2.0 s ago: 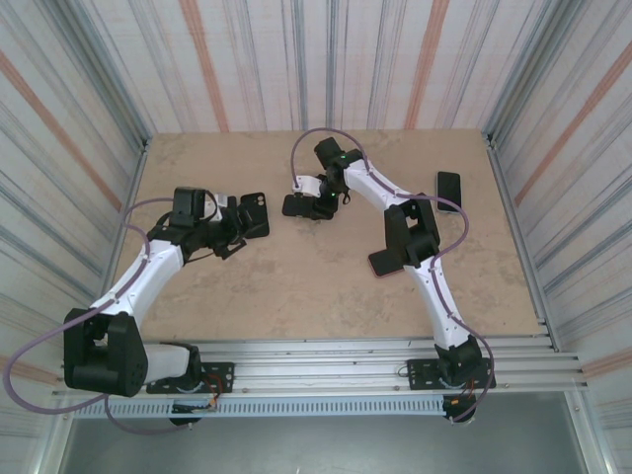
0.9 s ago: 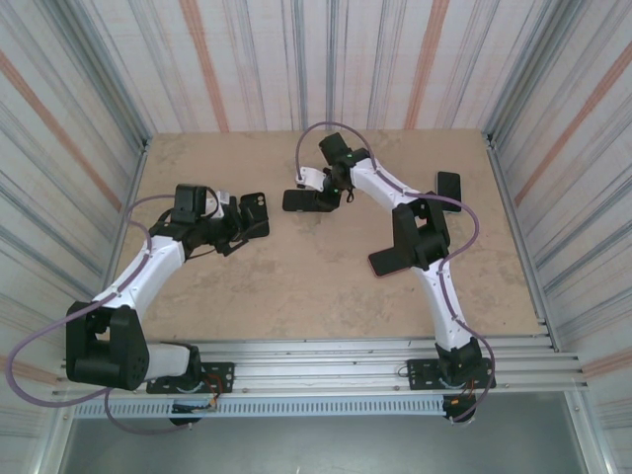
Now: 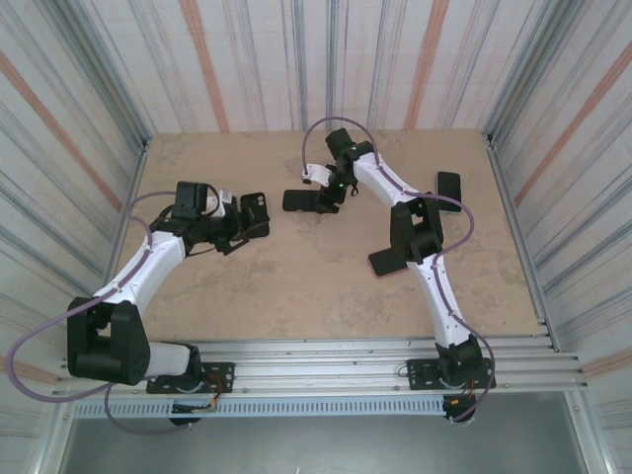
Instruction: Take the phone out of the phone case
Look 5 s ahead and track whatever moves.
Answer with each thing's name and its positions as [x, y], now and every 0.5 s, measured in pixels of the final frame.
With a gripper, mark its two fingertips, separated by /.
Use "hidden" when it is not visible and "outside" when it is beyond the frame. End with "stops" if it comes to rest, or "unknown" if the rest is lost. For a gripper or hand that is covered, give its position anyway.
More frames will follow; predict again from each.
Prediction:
robot's left gripper: [249, 239]/[268, 219] [249, 240]/[268, 220] [249, 240]/[269, 221] [250, 241]/[269, 221] [251, 242]/[270, 222] [251, 240]/[270, 221] [251, 239]/[270, 221] [253, 236]/[272, 217] [256, 233]/[274, 215] [260, 230]/[279, 212] [269, 227]/[286, 209]
robot's right gripper: [319, 212]/[325, 187] [321, 215]/[326, 190] [317, 222]/[322, 197] [311, 225]/[322, 203] [310, 225]/[321, 203] [311, 223]/[318, 203] [310, 222]/[318, 203] [313, 220]/[321, 201] [319, 216]/[328, 198] [321, 224]/[331, 206] [317, 216]/[329, 201]

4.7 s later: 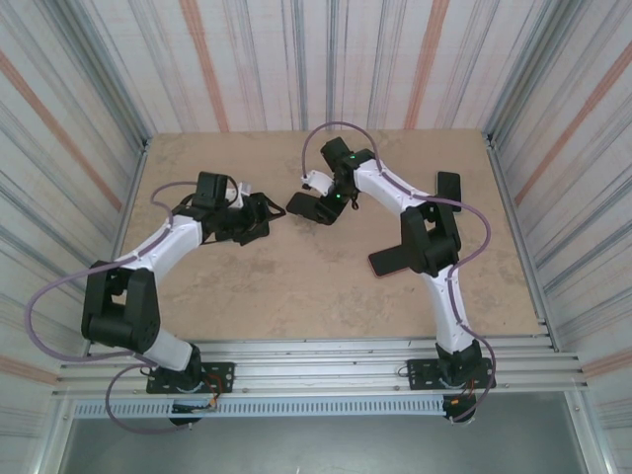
black smartphone: [311, 208] [309, 203] [308, 199] [307, 194] [306, 184] [304, 167] [308, 155] [309, 152] [309, 150] [305, 161] [300, 175]
black phone case: [311, 208] [309, 203] [308, 199] [307, 194] [306, 184] [304, 167] [308, 155] [309, 152] [309, 150] [305, 161] [300, 175]
robot's left gripper: [266, 231]/[284, 213] [275, 217]/[290, 198] [289, 193]/[296, 181] [294, 182]/[295, 180] [295, 180]/[295, 178] [286, 158]/[287, 156] [288, 150]/[288, 147] [291, 148]/[291, 145] [289, 149]/[288, 141] [267, 158]/[271, 137] [275, 139]/[287, 148]
robot's right gripper: [319, 221]/[330, 204] [316, 215]/[329, 200] [309, 212]/[322, 199] [307, 207]/[321, 196] [308, 203]/[327, 190] [324, 180]/[344, 185] [317, 160]/[321, 168] [315, 155]/[316, 160] [314, 152]/[314, 155] [320, 155]/[321, 156] [308, 171]/[310, 169]

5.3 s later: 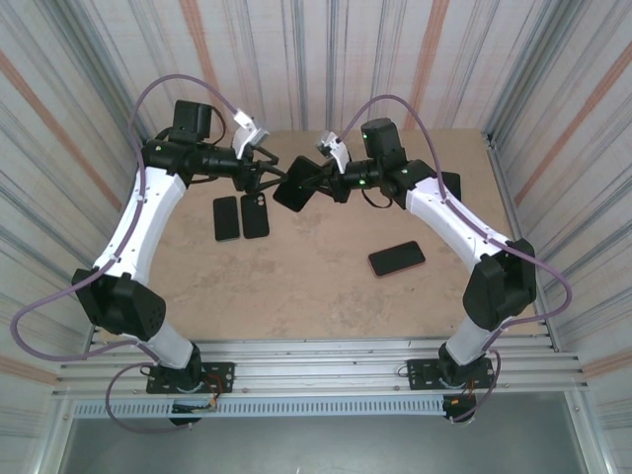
black smartphone: [297, 184] [293, 191] [289, 195] [290, 185] [291, 174] [291, 163] [291, 151] [291, 145] [290, 143] [292, 140] [294, 137]
black phone case: [297, 184] [293, 191] [289, 195] [290, 185] [291, 174] [291, 163] [291, 151] [291, 145] [290, 144] [292, 141] [294, 137]
robot's left gripper: [277, 162]/[285, 178] [288, 179]/[292, 190] [292, 185]/[293, 191] [293, 188]/[293, 191] [288, 172]/[289, 174] [282, 149]/[283, 148] [276, 142]/[277, 140] [274, 135]/[274, 133] [273, 136]/[273, 134] [275, 137]/[274, 135] [280, 124]/[278, 121]
robot's right gripper: [305, 184]/[306, 181] [297, 192]/[298, 188] [295, 200]/[296, 196] [293, 205]/[294, 195] [310, 196]/[320, 178] [327, 175]/[338, 179] [312, 179]/[316, 183] [309, 170]/[310, 172] [308, 168]/[308, 169] [310, 167]/[310, 167] [318, 171]/[318, 171]

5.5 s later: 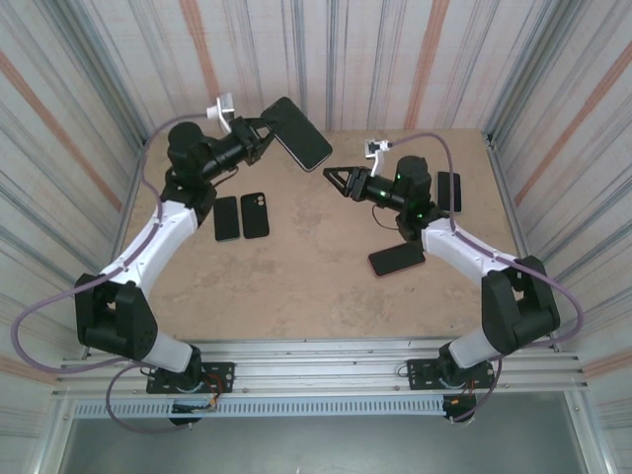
black smartphone: [296, 134] [294, 157] [288, 170] [288, 174] [288, 177] [289, 177] [292, 179] [296, 178] [296, 161] [298, 153] [298, 154]
black phone case: [296, 134] [294, 157] [288, 170] [288, 174] [288, 177] [289, 177] [292, 179] [296, 178] [296, 161] [298, 153] [298, 154]
robot's left gripper: [281, 122]/[281, 120] [283, 140]/[283, 141] [281, 153]/[281, 155] [282, 157]/[281, 159] [284, 162]/[284, 164] [285, 160]/[284, 162] [288, 162]/[288, 165] [291, 158]/[291, 160] [285, 143]/[285, 142] [287, 133]/[287, 131] [286, 141]/[285, 134]
robot's right gripper: [324, 173]/[332, 172] [318, 198]/[322, 187] [308, 209]/[309, 200] [302, 213]/[302, 209] [303, 216]/[303, 213] [305, 209]/[305, 206] [301, 201]/[302, 195] [303, 195]/[304, 187] [309, 177]/[311, 175] [314, 159]/[314, 160] [310, 162]/[310, 162]

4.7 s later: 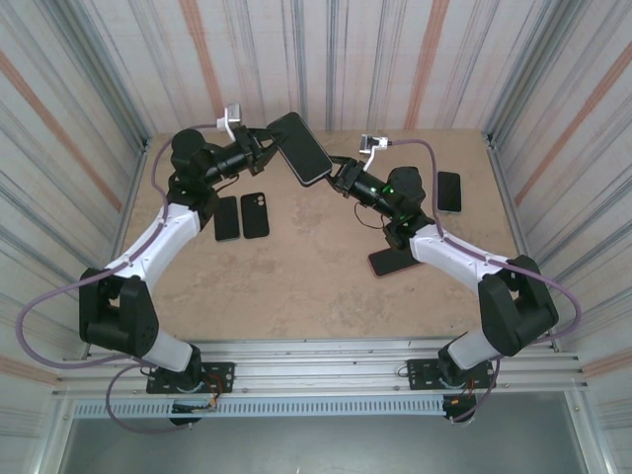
black smartphone: [299, 149] [298, 158] [304, 154] [305, 149] [303, 145] [299, 144] [295, 144] [290, 143] [290, 139] [290, 141] [276, 147]
black phone case: [299, 149] [298, 158] [304, 154] [305, 150] [304, 147] [300, 146] [296, 147] [292, 149] [293, 147] [298, 153] [312, 173]
robot's left gripper: [287, 135]/[286, 133] [285, 145]/[284, 134] [285, 160]/[286, 139] [298, 177]/[296, 156] [303, 175]/[301, 156] [301, 171]/[298, 153] [294, 159]/[292, 150] [294, 154]/[294, 151] [298, 151]/[298, 149] [297, 150]/[297, 148] [279, 162]/[278, 159]
robot's right gripper: [313, 158]/[314, 159] [310, 164]/[310, 164] [316, 159]/[316, 159] [317, 156]/[317, 156] [313, 153]/[313, 153] [308, 152]/[308, 152] [299, 155]/[299, 155] [300, 158]/[300, 158] [300, 159]/[300, 159] [306, 163]/[307, 163] [322, 183]/[322, 183]

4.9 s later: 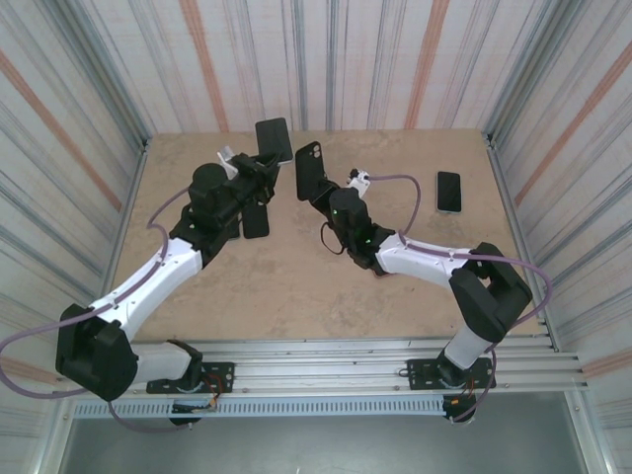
black smartphone: [275, 142] [280, 167] [286, 192] [289, 200] [290, 202] [291, 206] stops
black phone case: [310, 171] [318, 182] [325, 192] [326, 197] [327, 198] [327, 200] [326, 202] [324, 204] [323, 206] [320, 207] [318, 209]
robot's left gripper: [280, 154]/[279, 152] [284, 191]/[284, 189] [291, 206]/[291, 204] [293, 209]/[294, 208] [294, 210]/[294, 208] [295, 224]/[298, 212] [292, 232]/[296, 217] [287, 233]/[291, 216] [282, 222]/[288, 202] [275, 219]/[281, 198] [275, 225]/[281, 205]
robot's right gripper: [319, 179]/[320, 180] [330, 193]/[330, 193] [334, 202]/[335, 202] [334, 205]/[334, 205] [334, 205]/[335, 205] [335, 208]/[335, 208] [334, 209]/[334, 210] [334, 212]/[335, 212] [333, 215]/[333, 215] [326, 214]/[326, 214] [326, 216]/[326, 216]

